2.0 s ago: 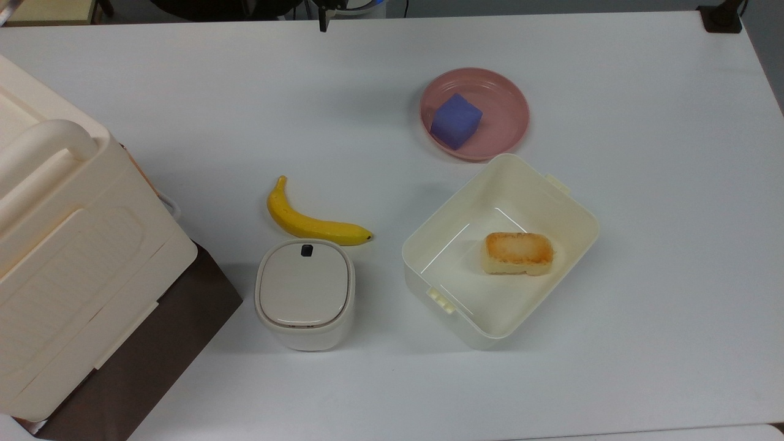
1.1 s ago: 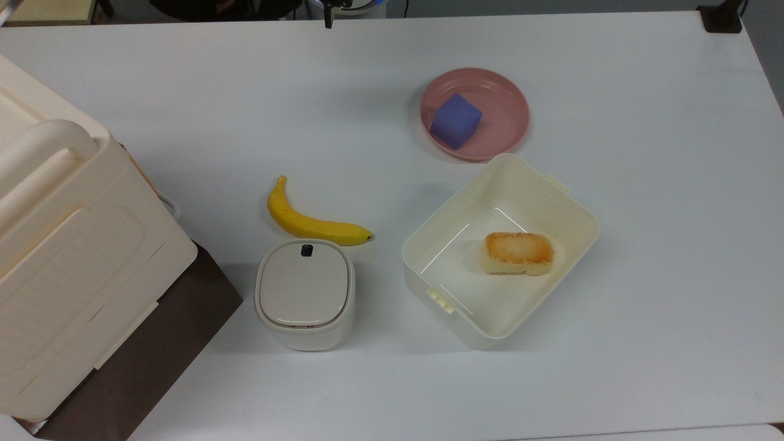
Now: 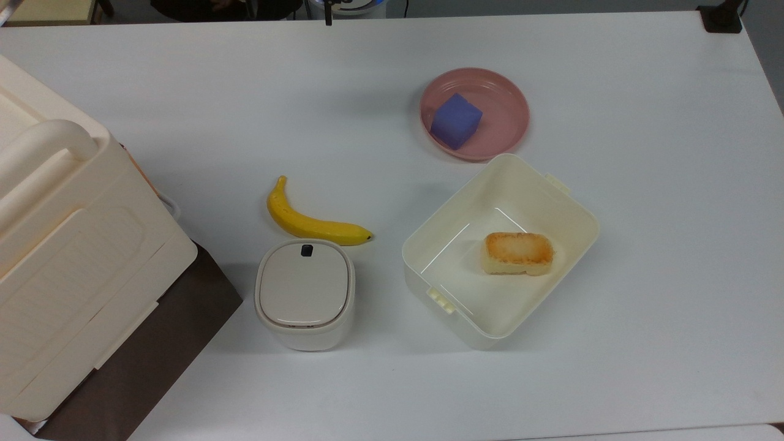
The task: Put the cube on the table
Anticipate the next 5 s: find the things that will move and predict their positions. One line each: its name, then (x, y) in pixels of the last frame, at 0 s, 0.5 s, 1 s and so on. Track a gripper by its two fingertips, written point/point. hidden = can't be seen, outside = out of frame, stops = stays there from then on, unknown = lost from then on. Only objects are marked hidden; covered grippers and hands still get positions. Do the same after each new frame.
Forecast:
gripper: (256, 16)/(325, 23) (276, 7)/(343, 11) (291, 8)/(356, 11) (360, 11)/(422, 12) (420, 30)/(474, 32) (407, 67)/(453, 69) (405, 85)/(449, 85) (435, 82)/(476, 82) (439, 99)/(478, 98) (432, 114)/(471, 114) (435, 118)/(461, 119)

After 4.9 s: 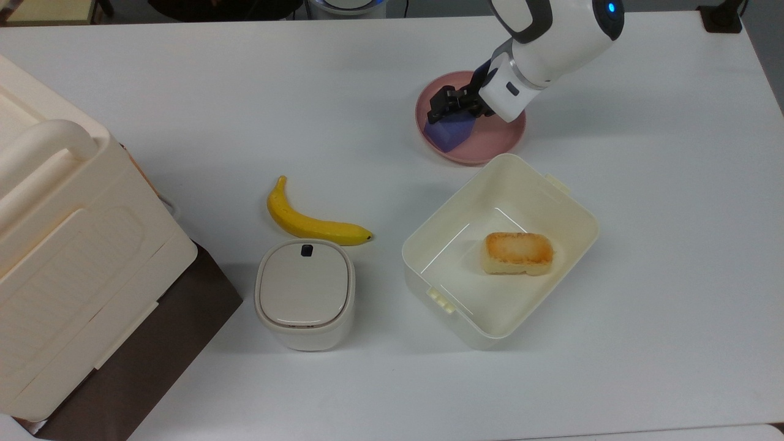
purple cube: (448, 125) (454, 126) (422, 135) (390, 144) stops
gripper: (434, 118)/(461, 118) (443, 116)/(468, 118) (399, 126)/(429, 133) (367, 131)/(402, 141) (358, 127)/(407, 143) (337, 125)/(388, 145) (282, 82)/(341, 107) (197, 13)/(259, 33) (179, 6)/(239, 25) (184, 7)/(244, 25) (185, 3)/(251, 14)

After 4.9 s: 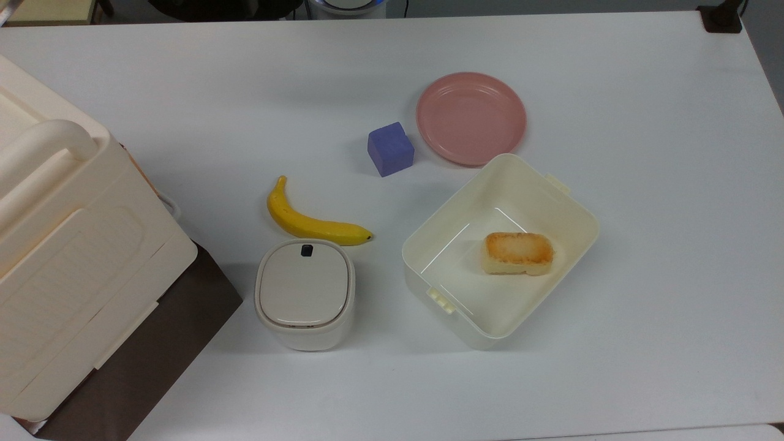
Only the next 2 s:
gripper: (184, 4)/(249, 15) (200, 9)/(267, 14) (206, 12)/(274, 17) stops

